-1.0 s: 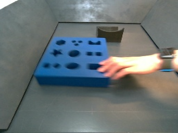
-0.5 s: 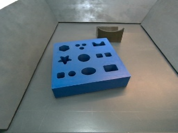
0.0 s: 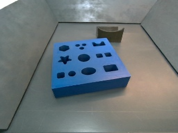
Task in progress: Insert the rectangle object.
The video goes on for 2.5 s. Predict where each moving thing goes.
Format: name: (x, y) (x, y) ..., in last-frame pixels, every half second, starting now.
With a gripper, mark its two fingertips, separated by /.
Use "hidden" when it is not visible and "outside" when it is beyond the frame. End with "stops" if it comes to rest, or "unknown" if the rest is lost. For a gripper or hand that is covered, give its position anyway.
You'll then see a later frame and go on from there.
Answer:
light blue rectangular block: hidden (106, 5) (117, 29) (122, 46) (118, 53) (113, 57)
robot gripper: outside outside (109, 30)/(128, 28) (114, 48)/(132, 46) (110, 55)/(127, 53) (106, 58)/(123, 56)

